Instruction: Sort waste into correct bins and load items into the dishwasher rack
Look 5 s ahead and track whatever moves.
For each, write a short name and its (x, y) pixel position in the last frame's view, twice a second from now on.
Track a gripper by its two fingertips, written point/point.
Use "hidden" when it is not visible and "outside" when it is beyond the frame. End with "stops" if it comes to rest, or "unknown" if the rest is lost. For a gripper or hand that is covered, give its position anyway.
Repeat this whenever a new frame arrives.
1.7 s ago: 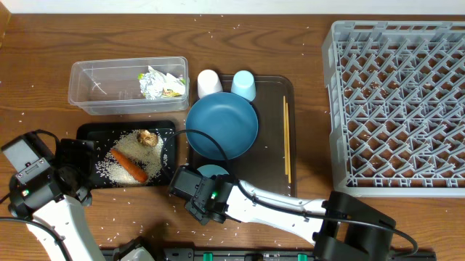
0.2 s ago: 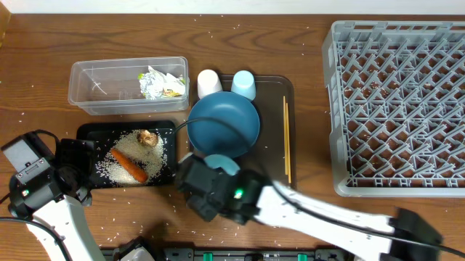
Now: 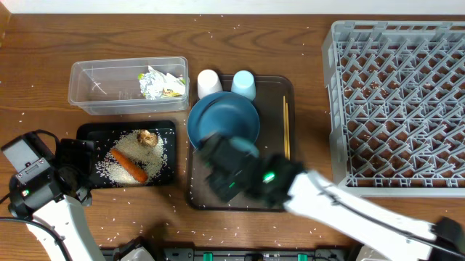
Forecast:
small light blue bowl: (239, 155) (303, 110) (367, 65) (389, 54) (395, 58) (400, 63) (403, 65) stops
robot's right gripper: (219, 174)/(219, 174) (323, 91)/(323, 91) (388, 48)/(388, 48) (386, 53)/(386, 53) (404, 55)/(404, 55) (420, 60)/(418, 61) (417, 48)/(415, 47) (414, 4)/(402, 15) outside/(400, 25) (449, 4)/outside (389, 28)/(431, 30)

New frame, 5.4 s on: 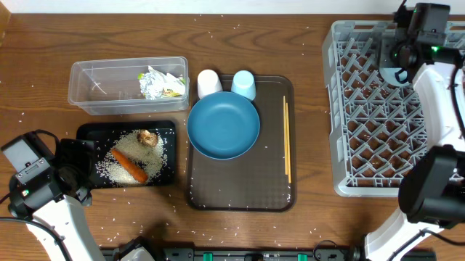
small light blue bowl: (403, 65) (403, 65) (403, 65) (400, 58) (397, 52) (389, 57) (396, 62) (395, 77) (401, 85) stops
robot's right gripper: (379, 51)/(402, 51) (376, 64)/(389, 63) (382, 68)/(384, 68) (382, 55)/(382, 55) (410, 41)/(410, 41) (391, 51)/(391, 51) (408, 54)/(408, 54) (418, 69)/(420, 75) (461, 59)/outside (350, 34)/(378, 35) (224, 115)/(254, 98)

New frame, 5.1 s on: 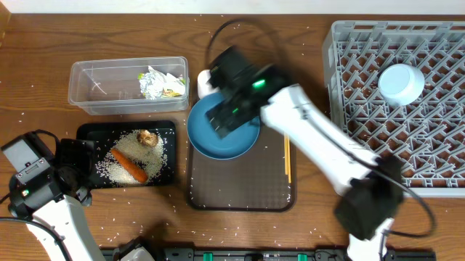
large dark blue plate: (223, 125) (223, 125) (223, 125) (235, 136) (241, 134) (277, 119) (345, 105) (385, 105) (405, 115) (418, 118) (403, 100)
robot's right gripper: (215, 128)/(244, 110) (190, 170)/(214, 144) (198, 174)/(220, 150) (212, 163)/(214, 162) (206, 161)/(206, 161) (234, 123)/(234, 123) (319, 90)/(319, 90) (376, 104)/(376, 104) (420, 114)/(420, 114) (422, 108)/(422, 108) (402, 91)/(402, 91)

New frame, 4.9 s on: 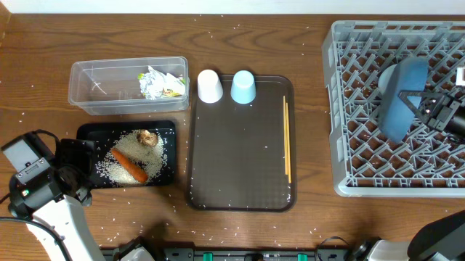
large dark blue plate: (403, 99) (401, 103) (413, 112) (425, 121) (428, 135) (425, 148) (424, 152) stops
robot's right gripper: (401, 93)/(401, 93) (398, 95)/(398, 95) (418, 103)/(418, 103) (423, 122)/(424, 134) (438, 124)/(452, 150) (436, 117)/(462, 146) (366, 106)/(398, 115) (279, 99)/(314, 90) (239, 70)/(270, 59) (233, 74)/(261, 65) (228, 87)/(256, 76)

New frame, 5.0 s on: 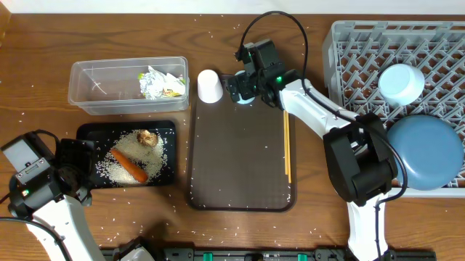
light blue cup: (243, 87) (246, 87) (256, 73) (384, 44) (434, 57) (441, 54) (441, 54) (440, 53) (443, 71) (464, 62) (405, 70)
robot's right gripper: (228, 87)/(256, 76) (236, 86)/(255, 78) (252, 67)/(271, 61) (389, 33)/(415, 38) (456, 55)/outside (441, 54)/outside (437, 55)/(464, 69) (436, 56)/(460, 73) (448, 81)/(449, 82) outside (392, 69)/(392, 69)

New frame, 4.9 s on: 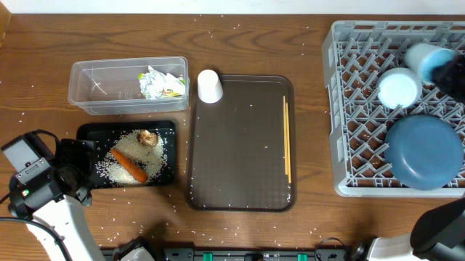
light blue cup: (430, 63) (302, 96) (267, 124) (247, 140) stops
wooden chopstick: (285, 135) (285, 135) (284, 135) (284, 135) (284, 135) (284, 135) (284, 135) (278, 136) (278, 136) (283, 138) (349, 73)
robot's right gripper: (423, 68)/(423, 68) (308, 103)/(308, 103) (268, 130)/(269, 129) (259, 143)/(263, 142) (274, 127)/(284, 125) (275, 114)/(292, 115) (274, 124)/(287, 125) (272, 132)/(285, 133) (279, 131)/(279, 131) (286, 129)/(286, 129) (356, 68)/(356, 68)

